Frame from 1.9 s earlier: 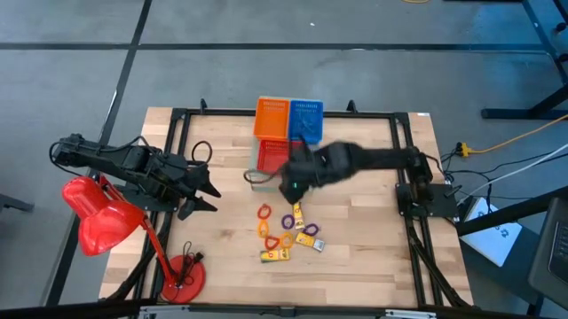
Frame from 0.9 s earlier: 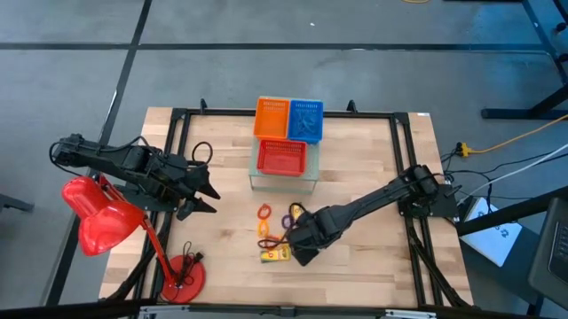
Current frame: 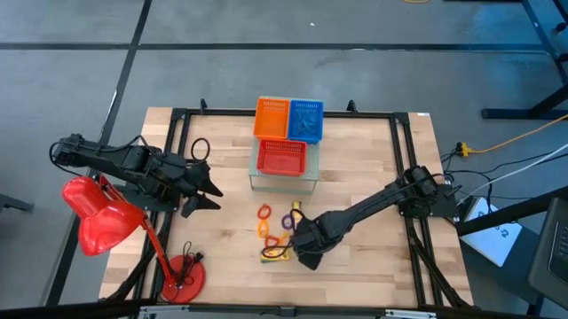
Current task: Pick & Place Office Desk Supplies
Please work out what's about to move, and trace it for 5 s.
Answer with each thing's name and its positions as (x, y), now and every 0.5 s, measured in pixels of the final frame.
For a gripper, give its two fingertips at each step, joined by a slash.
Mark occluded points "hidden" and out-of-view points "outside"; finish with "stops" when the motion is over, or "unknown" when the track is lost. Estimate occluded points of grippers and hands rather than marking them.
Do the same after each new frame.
yellow packet with silver end: hidden hidden hidden hidden (265, 211) (265, 212) (266, 220) (266, 224) (266, 219) (266, 214) (266, 214)
robot's left gripper: (222, 196)/(220, 207) (222, 196)/(221, 207) (222, 197)/(221, 207) (222, 198)/(220, 209) (244, 206)/(241, 214) (258, 208)/(257, 213) (255, 214)/(254, 219) (255, 216)/(255, 221) (261, 216)/(261, 221) (265, 210)/(266, 213) (264, 214)/(264, 216)
robot's right gripper: (314, 251)/(322, 239) (312, 251)/(320, 239) (316, 247)/(321, 239) (299, 254)/(301, 251) (277, 226)/(279, 222) (274, 221)/(277, 216) (275, 229)/(278, 225) (275, 237)/(277, 232) (273, 230)/(275, 225) stops

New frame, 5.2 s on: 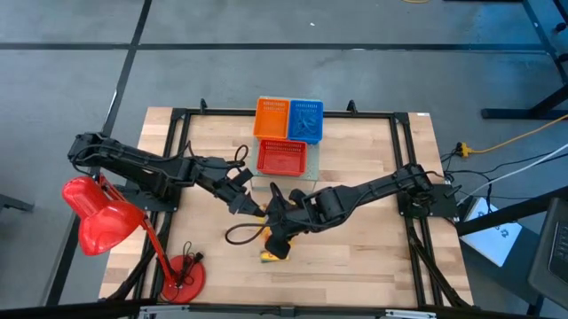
yellow packet with silver end: (266, 214) (264, 217) (257, 222) (246, 181) (255, 149) (264, 118) (267, 109) (271, 122) stops
robot's left gripper: (263, 215)/(264, 216) (260, 220)/(260, 221) (250, 215)/(251, 215) (239, 174)/(239, 175) (250, 126)/(250, 126) (262, 110)/(263, 110) (261, 107)/(262, 108) (261, 102)/(265, 108) (249, 108)/(251, 117) (240, 117)/(241, 127) (243, 127)/(243, 137)
robot's right gripper: (271, 227)/(274, 222) (264, 231)/(268, 223) (268, 240)/(274, 230) (285, 256)/(293, 247) (286, 254)/(295, 246) (287, 253)/(296, 245) (290, 252)/(299, 244) (290, 250)/(299, 243) (292, 229)/(303, 225) (300, 222)/(312, 217) (297, 223)/(311, 218)

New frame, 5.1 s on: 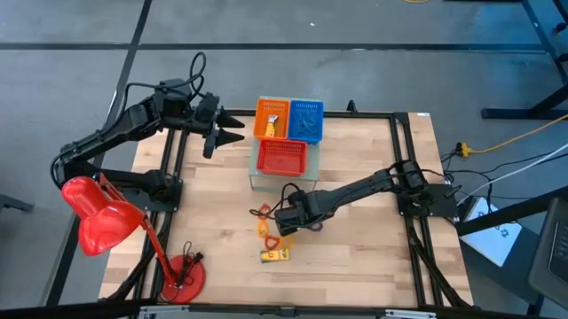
narrow yellow and white packet: hidden hidden hidden hidden hidden (274, 229) (262, 227) (252, 228) (246, 222) (242, 220) (240, 218)
robot's left gripper: (244, 127)/(243, 137) (243, 126)/(243, 137) (243, 126)/(244, 136) (243, 126)/(244, 136) (241, 131)/(241, 141) (240, 149)/(237, 160) (243, 168)/(237, 181) (243, 185)/(231, 204) (249, 194)/(233, 213) (245, 202)/(229, 218) (247, 208)/(232, 222)
robot's right gripper: (294, 224)/(308, 219) (294, 225)/(307, 219) (294, 224)/(307, 217) (296, 223)/(304, 219) (294, 234)/(300, 231) (285, 242)/(291, 239) (263, 242)/(268, 239) (252, 243)/(255, 241) (247, 236)/(250, 234) (242, 234)/(245, 233) (241, 229)/(244, 229)

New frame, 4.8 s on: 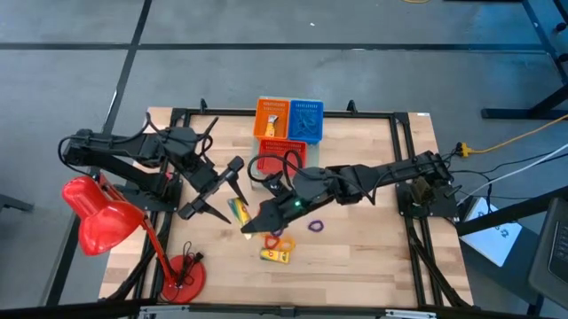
narrow yellow and white packet: (241, 218) (239, 218) (236, 216) (242, 204) (250, 171) (257, 135) (260, 128) (264, 121) stops
robot's left gripper: (246, 207)/(230, 223) (244, 211)/(235, 219) (240, 212)/(236, 216) (242, 200)/(238, 204) (247, 179)/(244, 183) (255, 122)/(255, 127) (257, 102)/(259, 106) (261, 106)/(264, 112) (259, 101)/(264, 112) (245, 125)/(245, 137) (240, 147)/(238, 159)
robot's right gripper: (241, 230)/(244, 230) (241, 229)/(244, 229) (239, 230)/(243, 229) (240, 234)/(248, 230) (250, 255)/(260, 250) (272, 269)/(286, 264) (285, 261)/(301, 256) (287, 261)/(303, 256) (287, 260)/(303, 254) (288, 256)/(304, 247) (278, 267)/(283, 246)

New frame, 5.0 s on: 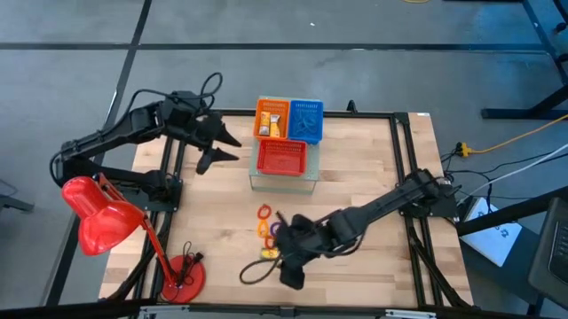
robot's left gripper: (240, 147)/(238, 159) (236, 169)/(232, 181) stops
robot's right gripper: (278, 267)/(283, 246) (272, 276)/(274, 256) (269, 265)/(272, 247) (273, 265)/(276, 247) (272, 268)/(276, 249) (272, 268)/(275, 253) (270, 265)/(272, 257) stops

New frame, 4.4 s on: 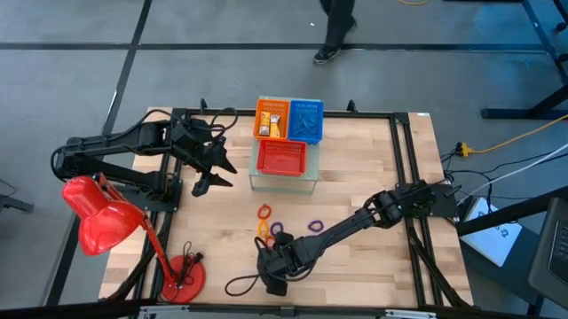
yellow packet with green edge: hidden hidden hidden hidden (259, 234) (255, 212) (252, 206) (251, 206) (249, 206) (254, 173) (260, 141)
robot's left gripper: (236, 173)/(232, 185) (235, 173)/(232, 185) (235, 173)/(231, 185) (234, 178)/(229, 190) (240, 178)/(235, 191) (244, 188)/(239, 203) (252, 196)/(246, 209) (251, 201)/(249, 207) (249, 203)/(248, 205) (244, 187)/(244, 189) (249, 146)/(249, 148)
robot's right gripper: (270, 273)/(273, 258) (271, 269)/(273, 258) (273, 265)/(275, 257) (265, 260)/(267, 252) (259, 237)/(262, 229) (255, 218)/(258, 211) (252, 213)/(255, 206) (251, 213)/(255, 206) (248, 211)/(253, 202) (251, 188)/(260, 175) (276, 173)/(288, 161)

